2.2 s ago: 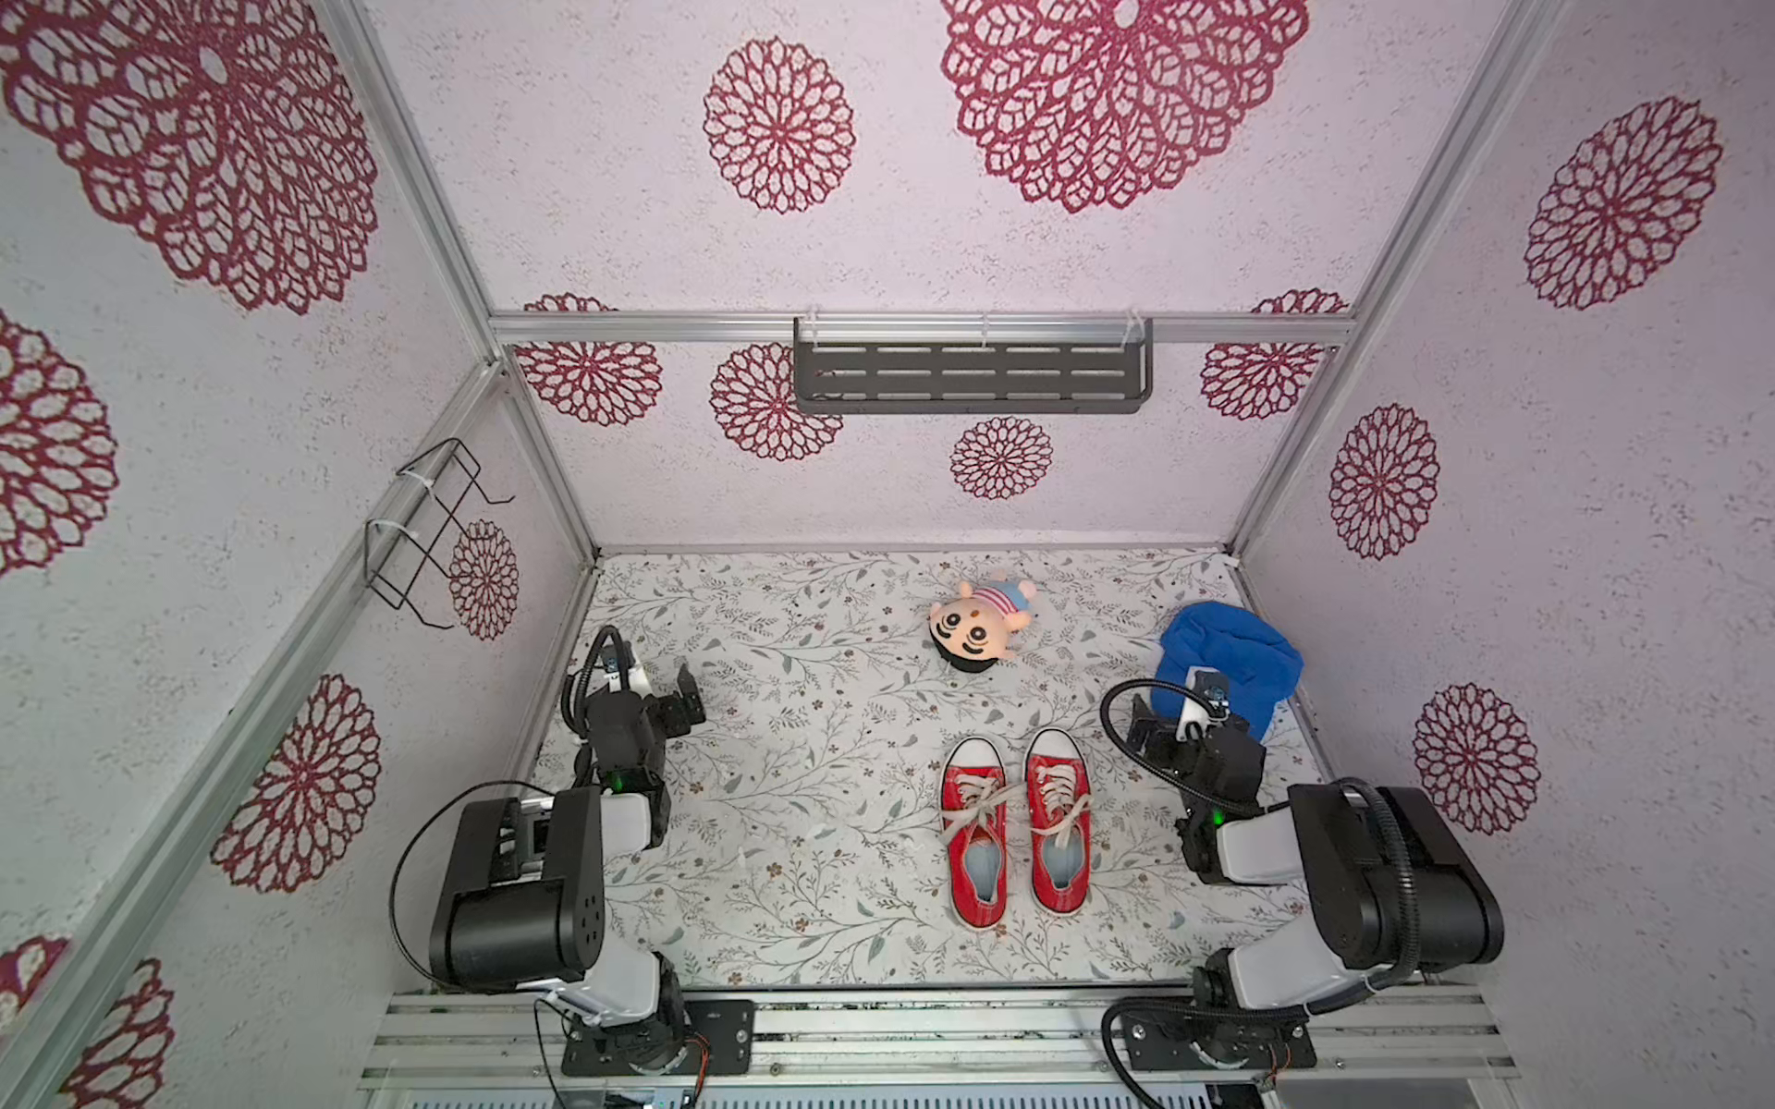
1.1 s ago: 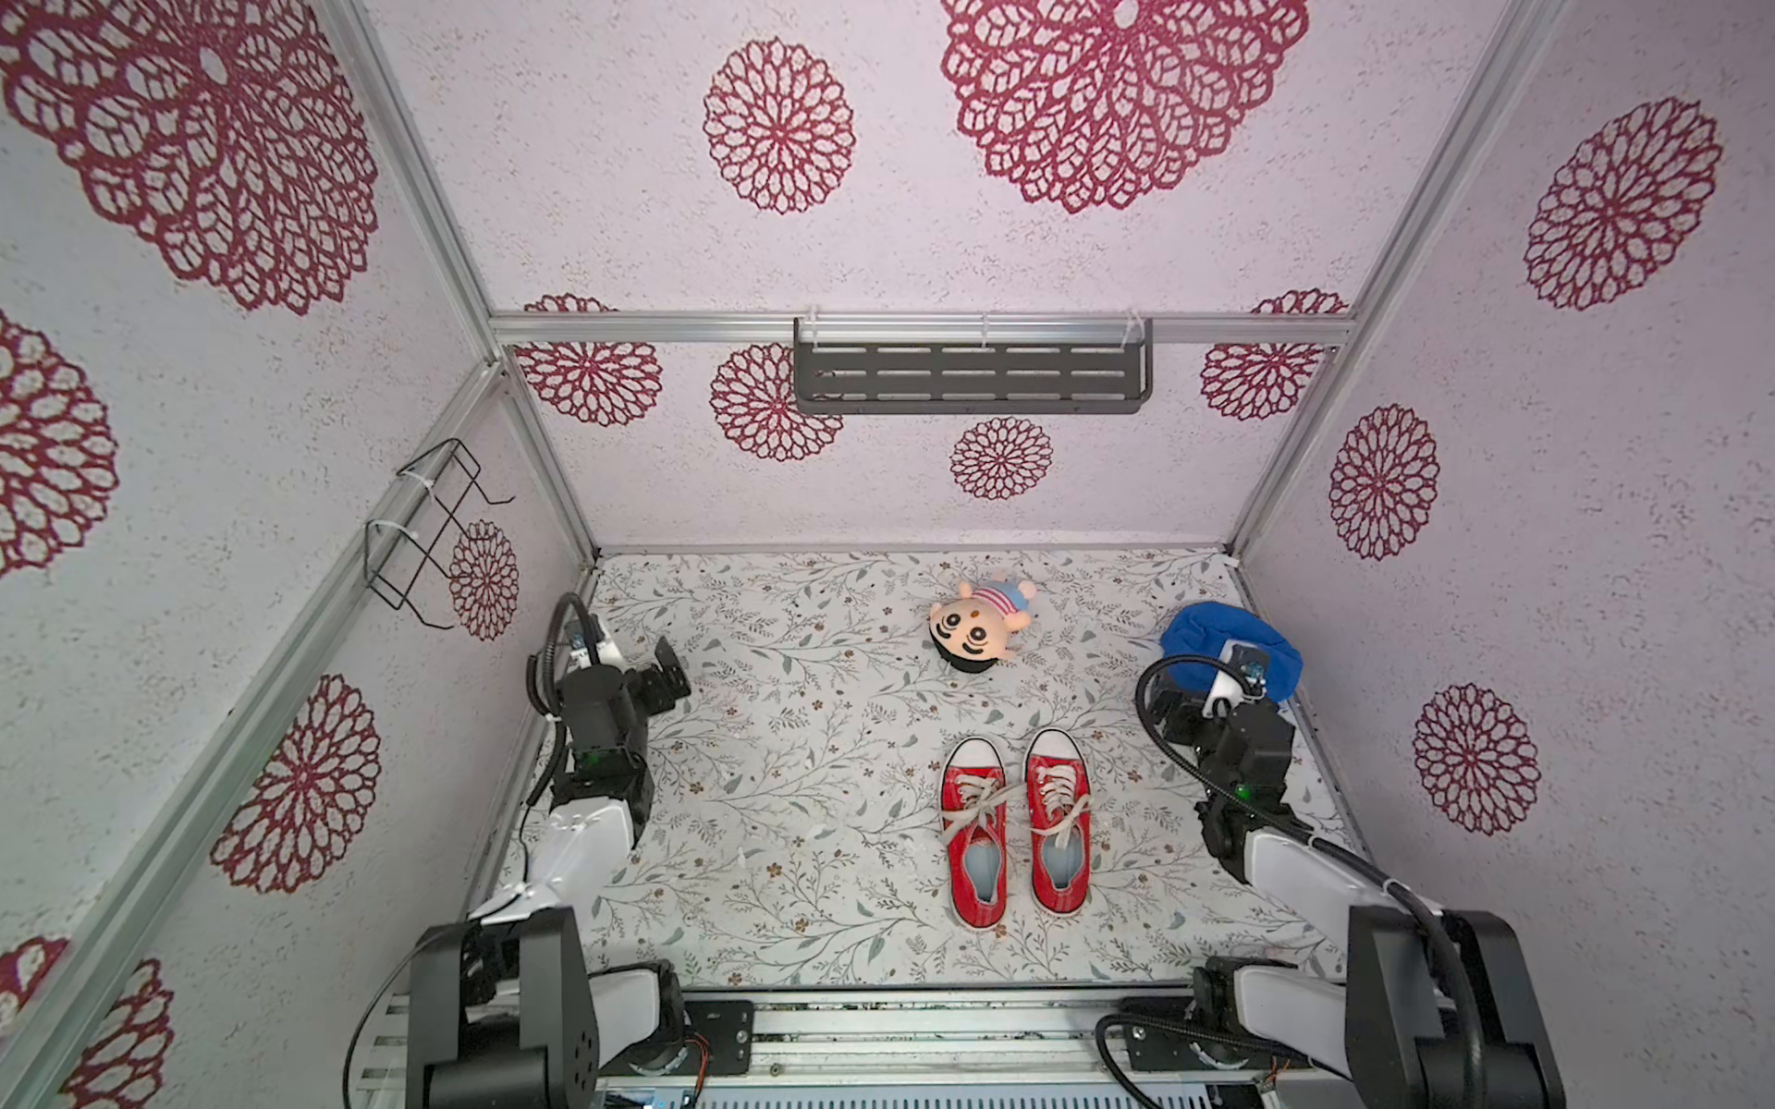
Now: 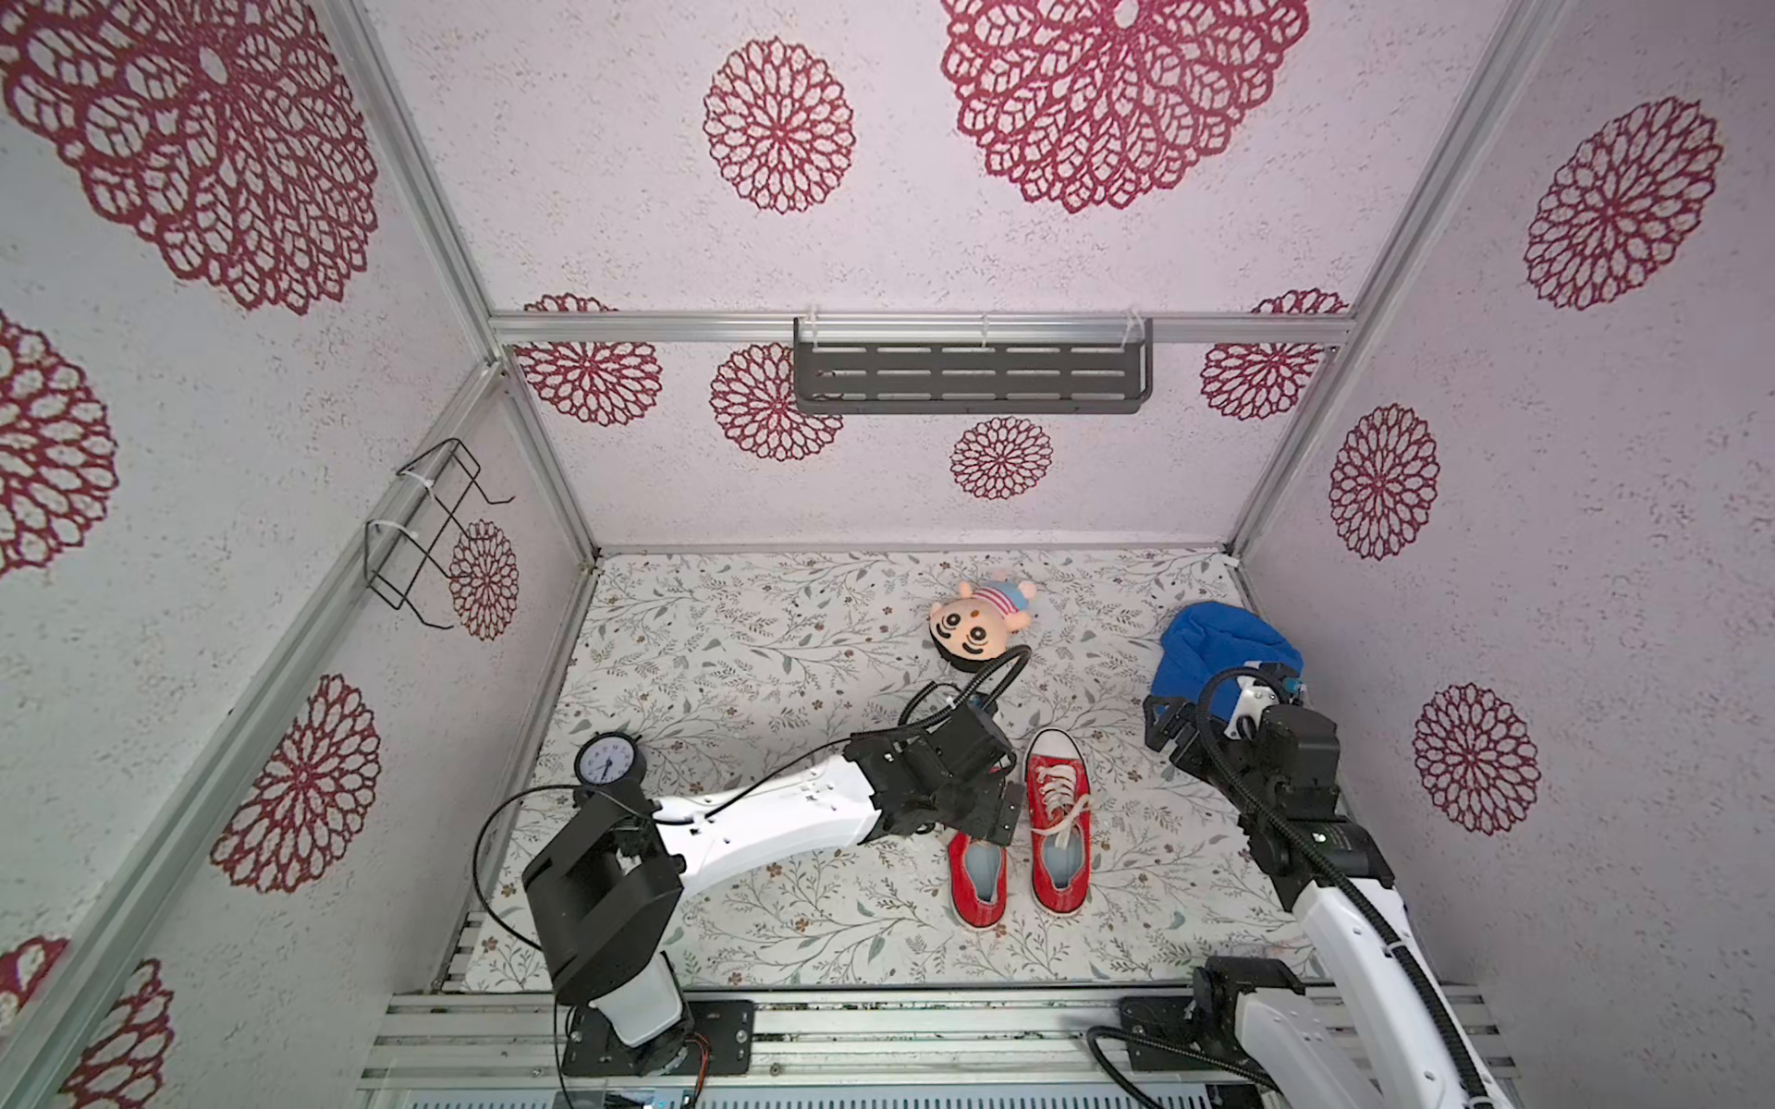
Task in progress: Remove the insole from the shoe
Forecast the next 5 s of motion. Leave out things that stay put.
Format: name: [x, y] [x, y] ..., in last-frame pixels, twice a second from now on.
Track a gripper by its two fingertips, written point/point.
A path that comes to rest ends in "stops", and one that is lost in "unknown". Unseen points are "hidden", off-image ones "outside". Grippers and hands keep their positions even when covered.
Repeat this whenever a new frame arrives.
red sneaker with white laces: [973, 829] [973, 829] [925, 785] [866, 732] [868, 760] stops
grey-blue insole: [976, 835] [976, 835] [925, 791] [866, 740] [868, 765] stops
robot's left gripper: [947, 785]/[1016, 809] [967, 812]/[990, 820] [918, 749]/[922, 750] [865, 722]/[868, 723] [831, 703]/[881, 713] [772, 775]/[819, 750] [789, 800]/[797, 742] [826, 789]/[828, 739] [825, 775]/[827, 742] [806, 728]/[806, 726] [726, 606]/[727, 604]
robot's right gripper: [1148, 701]/[1206, 732] [1149, 703]/[1207, 734] [1145, 710]/[1203, 741] [1135, 717]/[1192, 747] [1107, 725]/[1164, 747] [964, 740]/[1013, 730] [879, 769]/[927, 749] [872, 780]/[918, 762] stops

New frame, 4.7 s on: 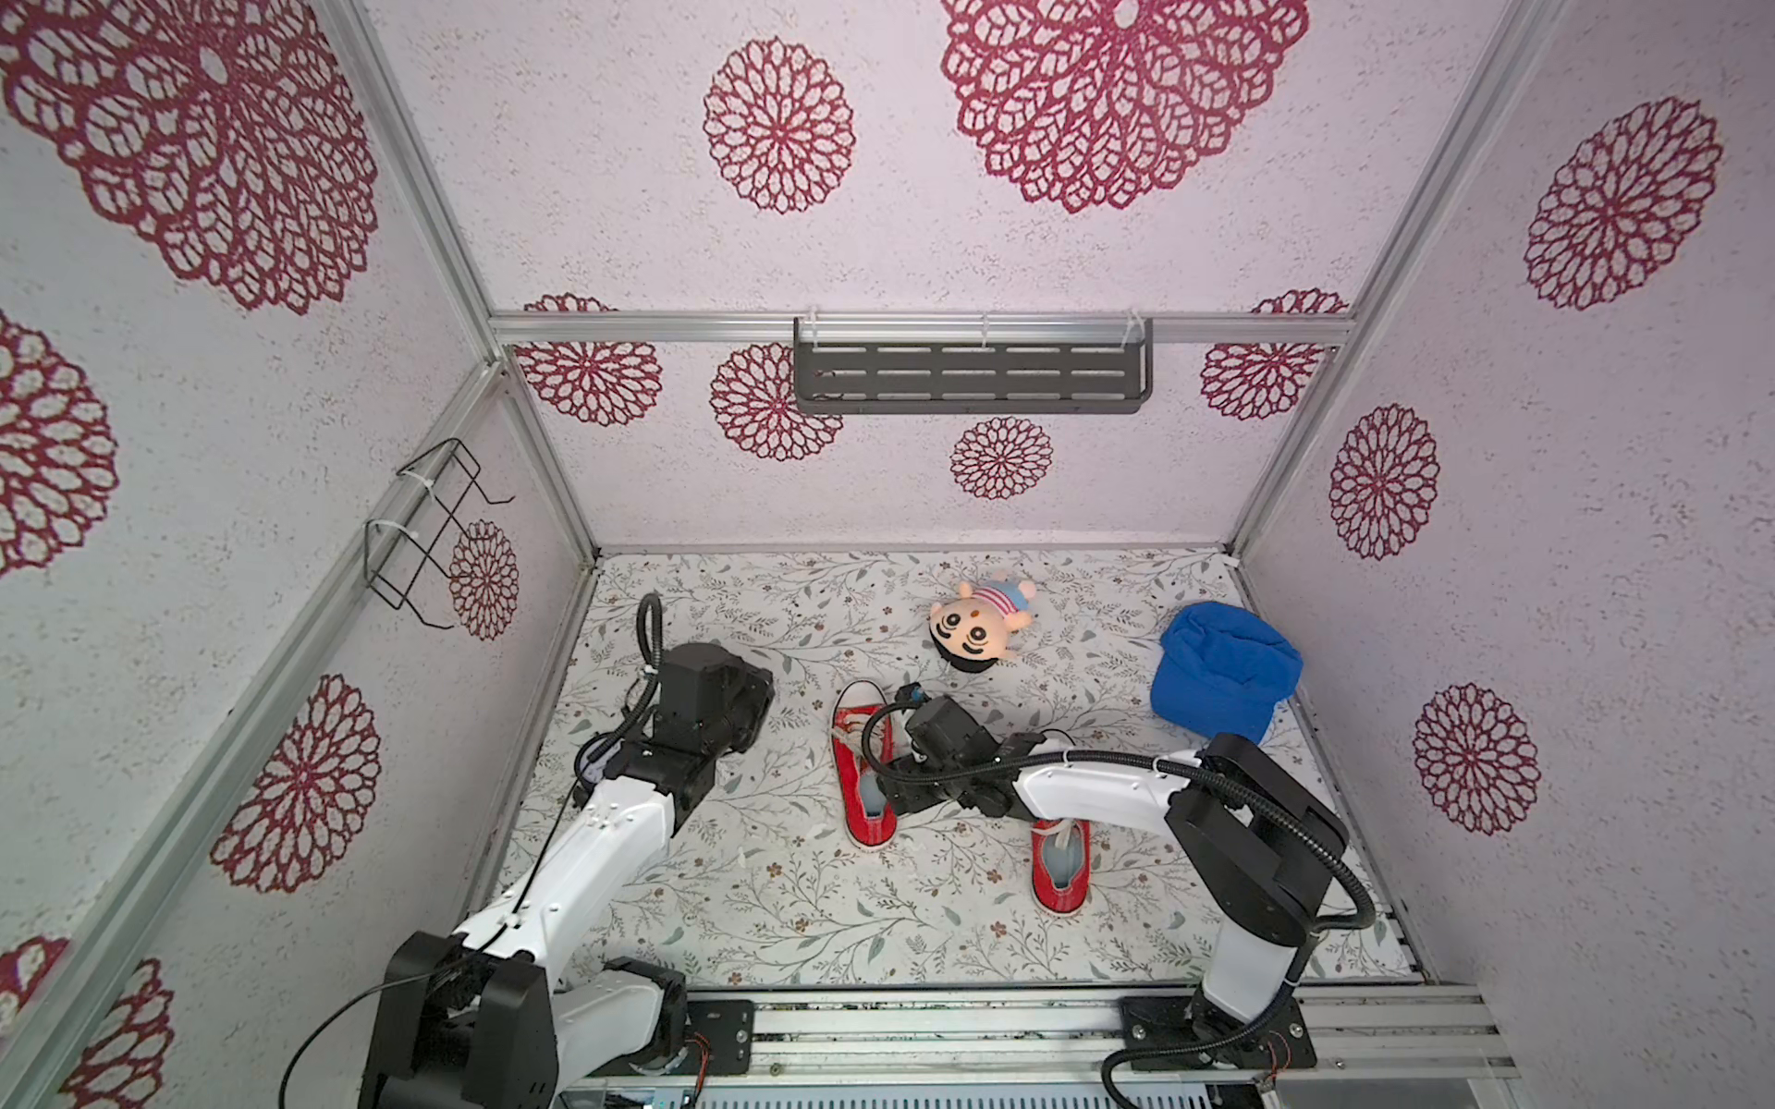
robot's left gripper: [766, 678]/[767, 675] [724, 609]/[726, 607] [699, 584]/[701, 582] [723, 622]/[725, 621] [721, 622]/[722, 620] [719, 618]/[721, 617] [711, 629]/[713, 627] [694, 680]/[695, 679] [671, 706]/[709, 677] [802, 760]/[835, 746] [841, 776]/[864, 765]
robot's right gripper: [882, 782]/[927, 765] [884, 786]/[929, 769] [884, 787]/[929, 770] [869, 778]/[912, 751] [842, 722]/[872, 702] [829, 723]/[849, 716] [865, 674]/[866, 674] [969, 649]/[970, 649] [963, 654]/[997, 649] [900, 737]/[938, 712] [873, 777]/[906, 757]

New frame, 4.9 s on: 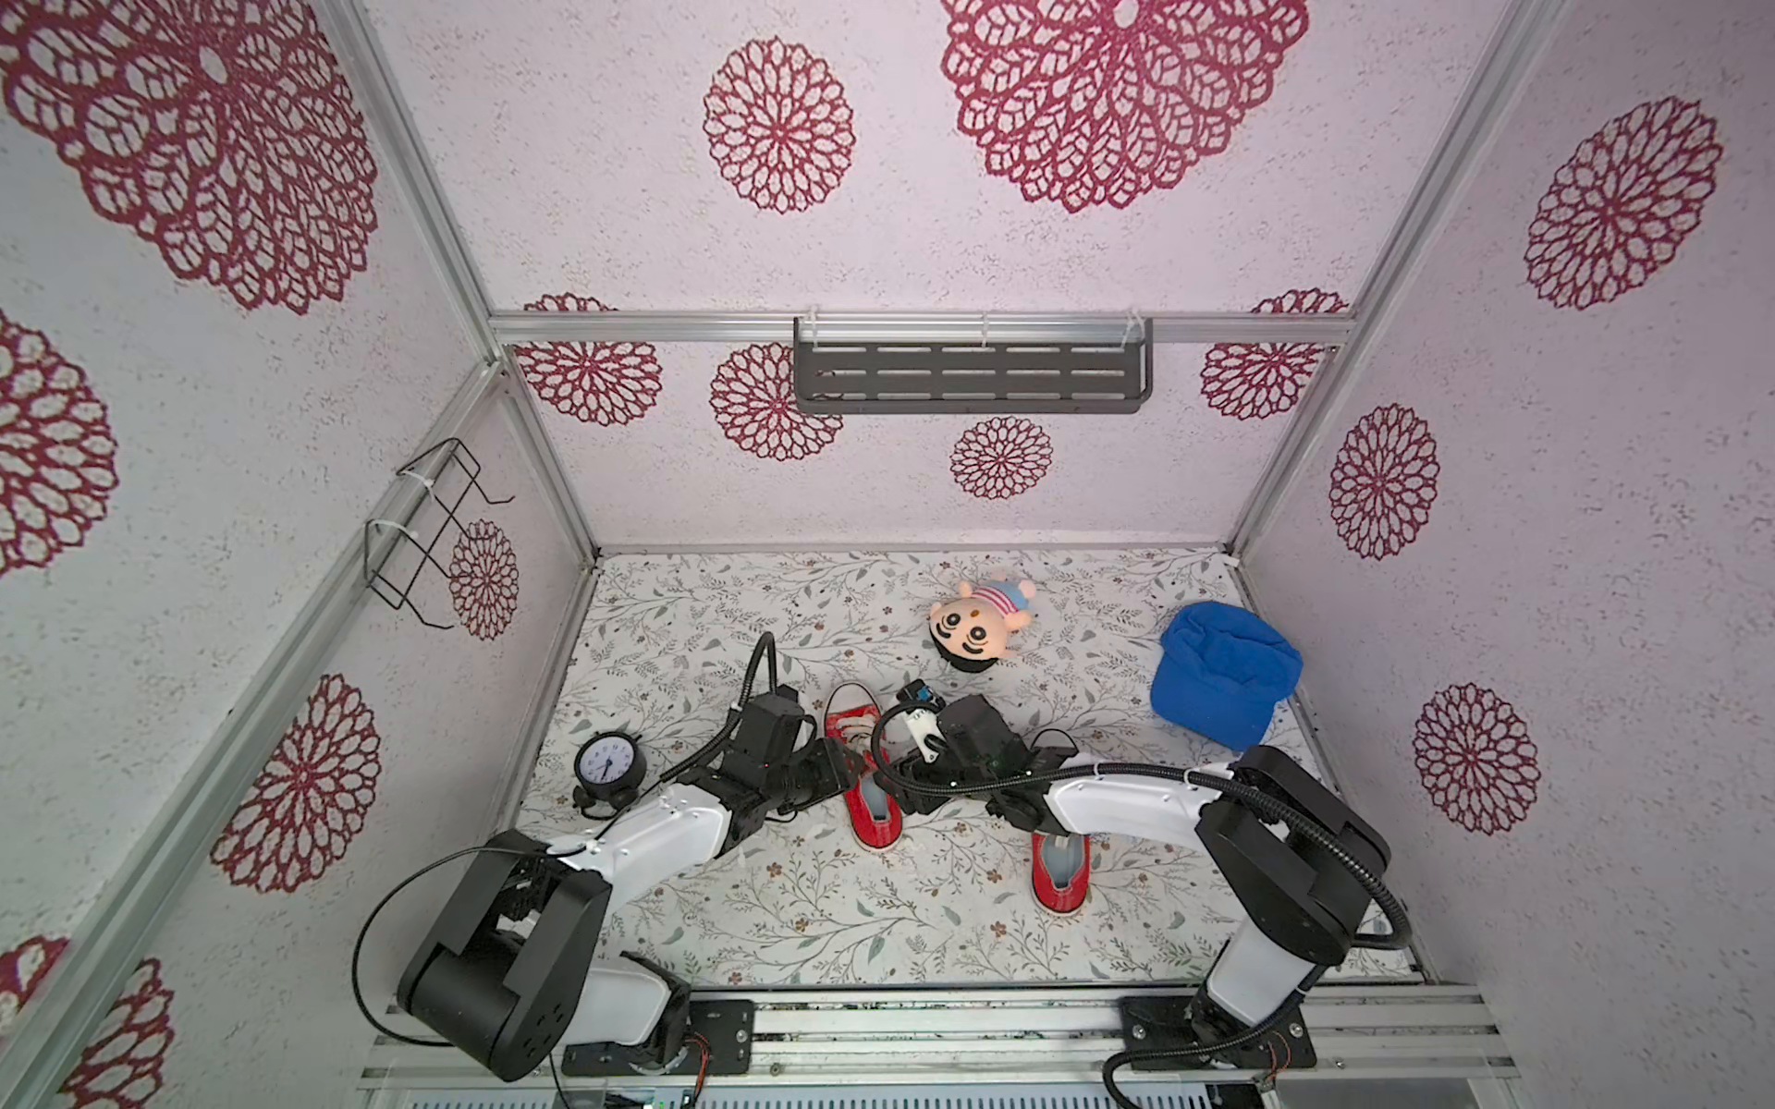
robot's right gripper: [875, 779]/[908, 759] [857, 767]/[887, 749] [892, 753]/[902, 748] [901, 763]/[937, 744] [861, 770]/[906, 730] [868, 750]/[909, 721] [914, 706]/[959, 693] [904, 707]/[945, 697] [859, 749]/[883, 760] [846, 740]/[863, 756] [831, 705]/[842, 716]

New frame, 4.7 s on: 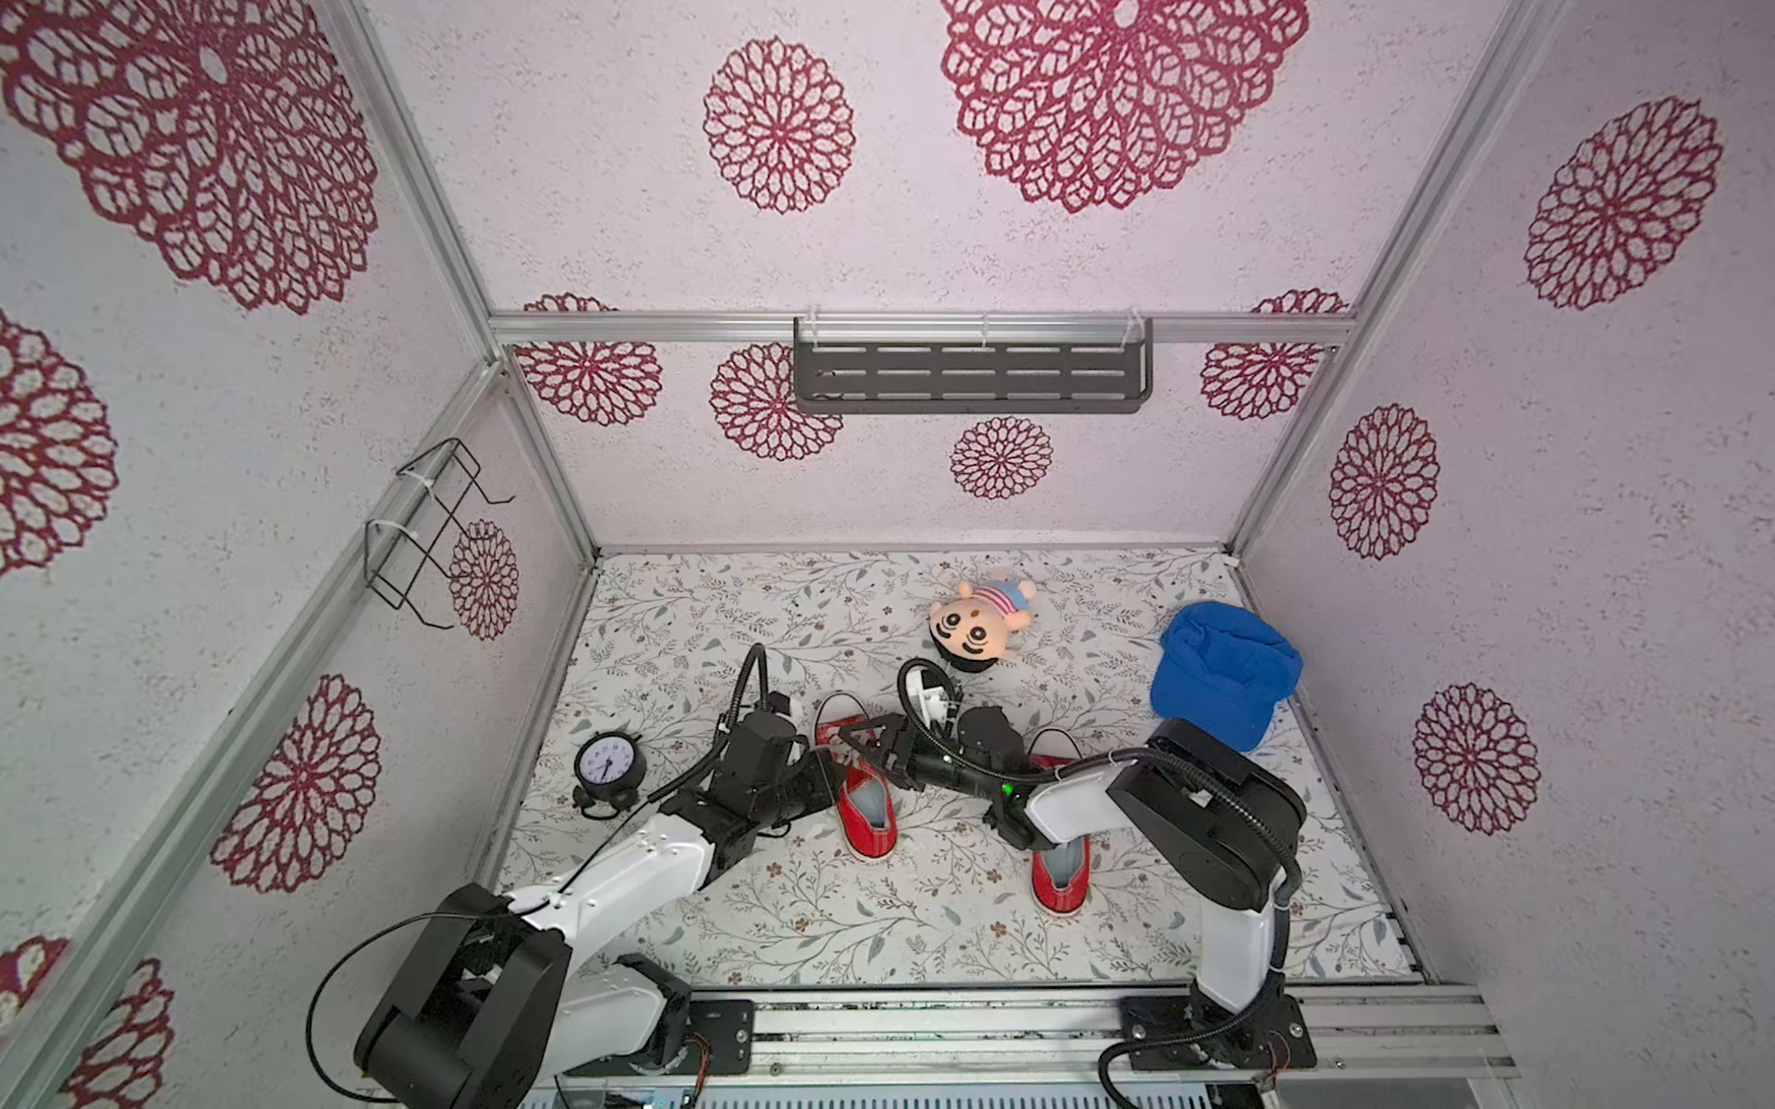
robot's right gripper: [842, 730]/[856, 744] [828, 681]/[835, 690] [903, 650]/[923, 666] [960, 747]/[1005, 754] [857, 757]/[888, 761] [847, 745]/[868, 749] [887, 750]/[889, 750] [945, 749]/[947, 749] [948, 738]/[986, 727] [877, 756]/[914, 748] [888, 780]/[925, 772]

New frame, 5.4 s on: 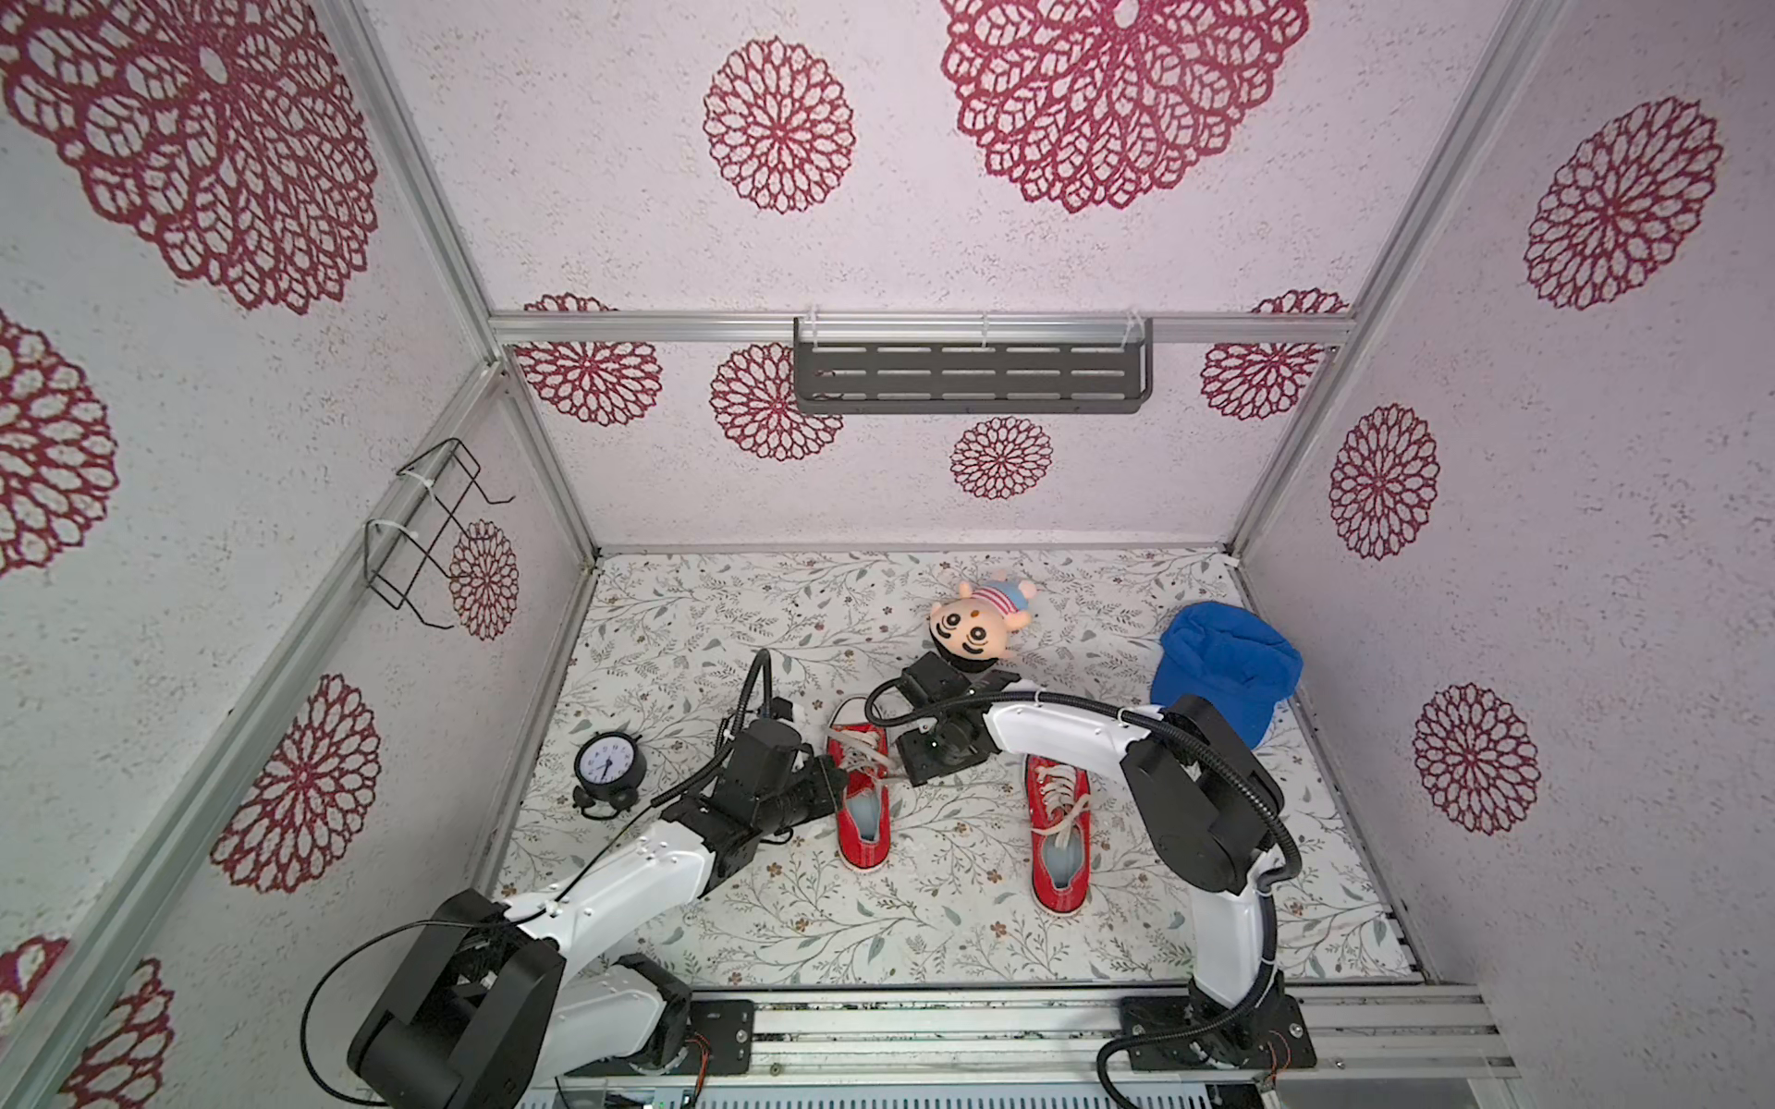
robot's left gripper: [842, 778]/[844, 777] [831, 781]/[833, 780] [838, 779]/[840, 778] [834, 780]/[837, 780] [821, 792]/[823, 791] [807, 791]/[843, 778] [777, 752]/[820, 723] [828, 726]/[853, 706] [839, 718]/[849, 713] [833, 679]/[846, 681] [833, 682]/[847, 685]
robot's right gripper: [910, 768]/[949, 754] [1036, 732]/[1075, 712] [1013, 697]/[1066, 683] [858, 804]/[891, 792] [903, 789]/[906, 788] [904, 796]/[907, 796] [901, 797]/[904, 796] [902, 798]/[904, 797] [904, 799]/[922, 794] [926, 782]/[937, 775] [886, 824]/[888, 823]

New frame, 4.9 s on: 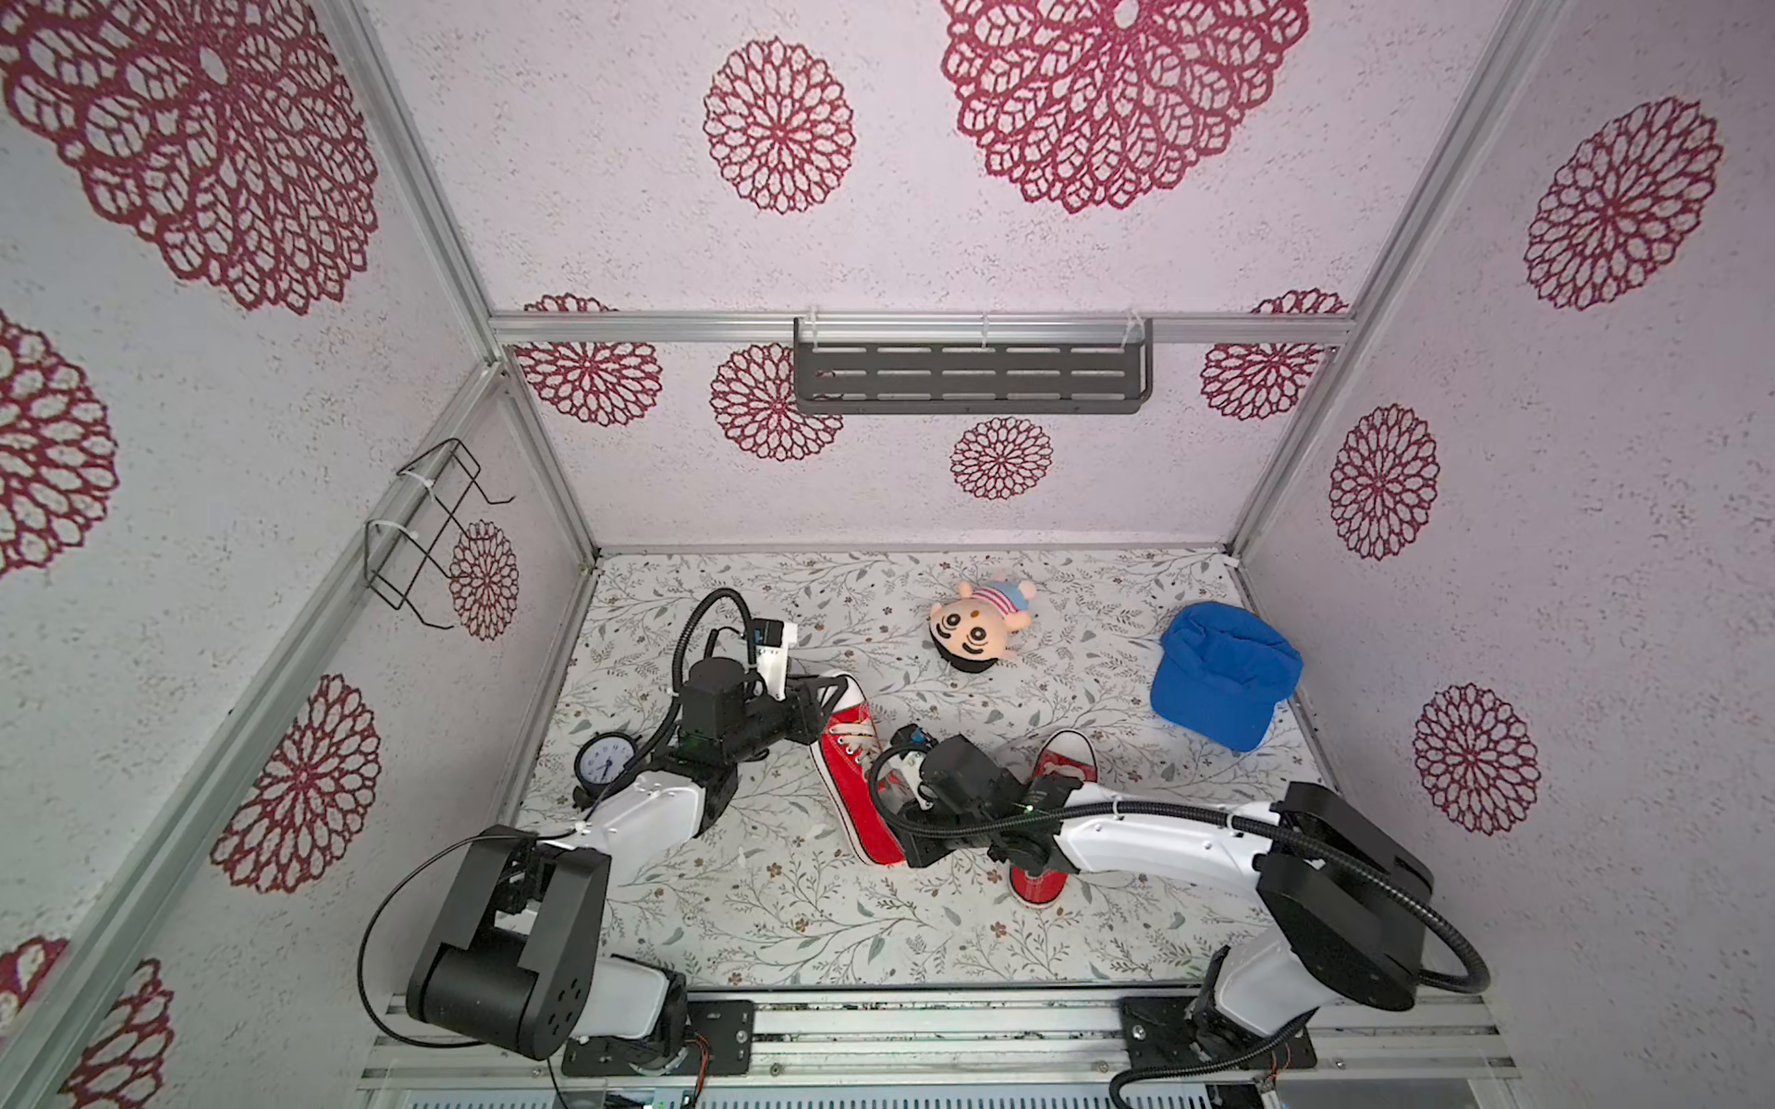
red sneaker with white laces: [862, 768] [862, 768] [862, 768] [862, 768] [862, 768] [870, 759] [878, 754] [865, 749] [776, 708] [727, 616] [712, 565]
grey-blue insole: [868, 776] [868, 776] [868, 776] [868, 776] [868, 776] [877, 771] [884, 770] [897, 788] [971, 783] [862, 775] [782, 785]
robot's left gripper: [832, 682]/[846, 685] [835, 682]/[849, 686] [836, 682]/[850, 686] [838, 682]/[852, 687] [837, 682]/[851, 687] [845, 677]/[859, 683] [850, 668]/[867, 678] [838, 667]/[856, 678] [736, 625]/[756, 628] [592, 515]/[609, 505] [619, 509]/[633, 500]
robot's right gripper: [891, 828]/[893, 828] [889, 797]/[894, 796] [889, 798]/[898, 795] [888, 798]/[900, 795] [876, 801]/[886, 798] [896, 794]/[898, 793] [898, 786]/[899, 786] [929, 782]/[931, 782] [1007, 830]/[1010, 830] [879, 787]/[881, 787] [798, 813]/[816, 820]

